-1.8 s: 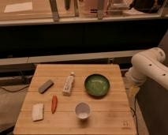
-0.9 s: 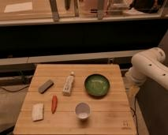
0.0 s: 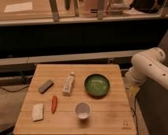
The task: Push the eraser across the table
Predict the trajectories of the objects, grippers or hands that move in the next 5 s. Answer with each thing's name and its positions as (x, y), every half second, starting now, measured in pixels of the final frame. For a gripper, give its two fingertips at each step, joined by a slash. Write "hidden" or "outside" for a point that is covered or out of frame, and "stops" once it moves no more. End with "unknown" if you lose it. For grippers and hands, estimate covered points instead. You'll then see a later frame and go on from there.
robot's right gripper: (130, 97)/(125, 79) (124, 94)/(119, 76) (118, 91)/(112, 73) (108, 88)/(101, 71) (101, 87)/(93, 70) (95, 86)/(87, 70) (88, 86)/(78, 71) (82, 86)/(72, 72) (79, 86)/(68, 73) (75, 86)/(63, 74) (72, 87)/(60, 75)

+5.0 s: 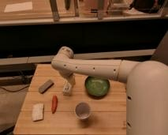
robot's right gripper: (72, 87)/(60, 75) (70, 87)/(58, 76) (68, 88)/(55, 77) (67, 88)/(54, 78) (64, 88)/(53, 80) (58, 85)/(56, 83) (59, 87)/(53, 83) (61, 88)/(51, 82) (56, 86)/(54, 85) (55, 86)/(54, 85) (54, 86)/(53, 85)

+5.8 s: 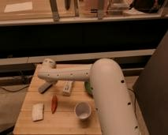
robot's right gripper: (54, 86)/(52, 85) (53, 86)/(52, 85) (53, 86)/(51, 85) (52, 86)/(50, 85) (51, 86)/(50, 86) (51, 87)/(49, 86) (51, 87)/(49, 87) (50, 87)/(49, 87) (50, 88)/(48, 87) (49, 88)/(48, 88) (49, 89)/(47, 88)

